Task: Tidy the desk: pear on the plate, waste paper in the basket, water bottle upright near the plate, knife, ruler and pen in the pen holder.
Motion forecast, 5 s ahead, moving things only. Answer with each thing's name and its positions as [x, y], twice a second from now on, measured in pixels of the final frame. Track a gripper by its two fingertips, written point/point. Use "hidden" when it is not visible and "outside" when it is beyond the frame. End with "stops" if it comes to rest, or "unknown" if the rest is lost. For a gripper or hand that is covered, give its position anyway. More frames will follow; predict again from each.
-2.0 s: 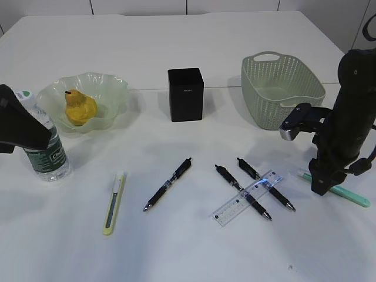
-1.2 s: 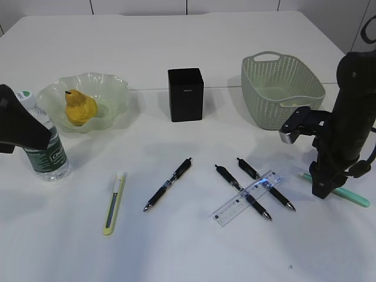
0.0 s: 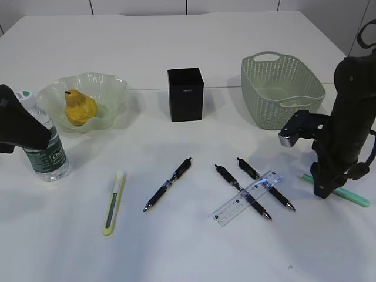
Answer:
green utility knife: [334, 189] [333, 192] [328, 180] [311, 148] [293, 119] [283, 110] [261, 98] [238, 85] [224, 76] [211, 46] [209, 34]
robot's right gripper: [321, 196]/[327, 183] [324, 196]/[327, 187] [322, 187]/[325, 181] [299, 147]/[303, 142] [284, 118]/[288, 115] [277, 111]/[282, 107] [241, 107]/[246, 102] [226, 87]/[232, 83] [217, 75]/[223, 71] [202, 46]/[209, 44] [204, 31]/[211, 30]

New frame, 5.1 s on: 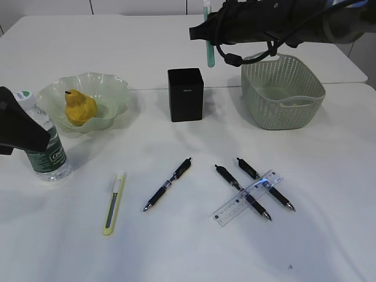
green utility knife: [209, 33] [191, 34] [192, 42] [194, 61] [192, 65] [185, 84] [183, 90] stops
robot's right gripper: [204, 32]/[211, 31] [185, 32]/[193, 30] [188, 39]/[196, 37] [188, 53]/[195, 51] [187, 60]/[194, 58] [184, 64]/[195, 60] [183, 63]/[195, 59] [178, 40]/[191, 35] [199, 56]/[212, 50] [238, 99]/[248, 91] [253, 113]/[265, 107]

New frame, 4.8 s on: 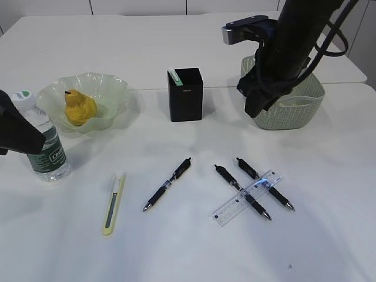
robot's left gripper: [10, 148]/[38, 147] [19, 157]/[46, 156] [67, 180]/[92, 185] [85, 196]/[109, 209] [62, 202]/[85, 219] [74, 159]/[103, 168] [85, 158]/[117, 158] [74, 168]/[105, 166] [90, 176]/[118, 175] [103, 174]/[130, 175] [102, 177]/[128, 178]
robot's right gripper: [250, 114]/[262, 108] [260, 95]/[274, 88] [264, 87]/[278, 81] [269, 77]/[284, 70] [280, 81]/[295, 74] [283, 86]/[297, 78] stops

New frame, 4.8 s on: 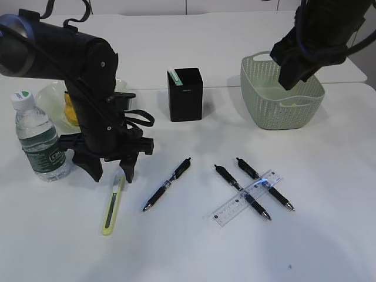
yellow utility knife: [114, 203] [114, 203] [114, 203] [114, 203] [114, 203] [114, 203] [113, 203] [114, 189] [119, 155] [134, 120] [151, 86]
robot's left gripper: [104, 177]/[130, 178] [100, 177]/[126, 178] [105, 186]/[130, 186] [107, 188]/[132, 189] [109, 190]/[131, 190] [115, 190]/[126, 190] [118, 189]/[124, 189] [118, 177]/[124, 177] [120, 132]/[126, 132] [137, 107]/[143, 107] [155, 71]/[160, 72]

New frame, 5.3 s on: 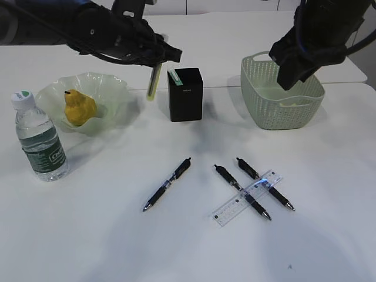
yellow utility knife: [157, 67] [173, 39] [180, 34] [181, 41] [179, 45] [182, 51] [184, 64] [187, 80] [188, 91] stops
robot's left gripper: [164, 52]/[169, 53] [179, 18]/[184, 19] [188, 27]/[193, 28] [187, 31]/[192, 32] [184, 33]/[189, 34] [187, 39]/[192, 40] [186, 44]/[192, 45] [183, 44]/[195, 47] [183, 44]/[196, 48] [166, 32]/[180, 35] [152, 29]/[167, 34]

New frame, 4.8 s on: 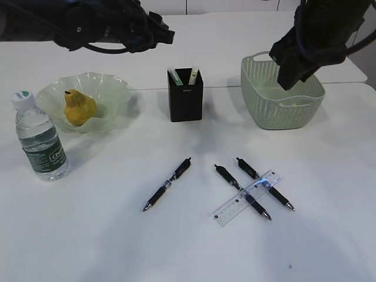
robot's left gripper: [154, 26]/[169, 30] [135, 39]/[152, 43] [115, 63]/[132, 67] [150, 85]/[165, 89] [168, 94]/[183, 100] [191, 103]/[206, 111] [221, 120]/[237, 131] [234, 129]/[250, 142] [239, 159]/[255, 174] [243, 156]/[261, 171] [258, 158]/[277, 172]
robot's right gripper: [282, 85]/[298, 78] [282, 85]/[298, 78] [287, 84]/[302, 76] [293, 83]/[309, 75] [358, 37]/outside outside outside outside outside outside outside

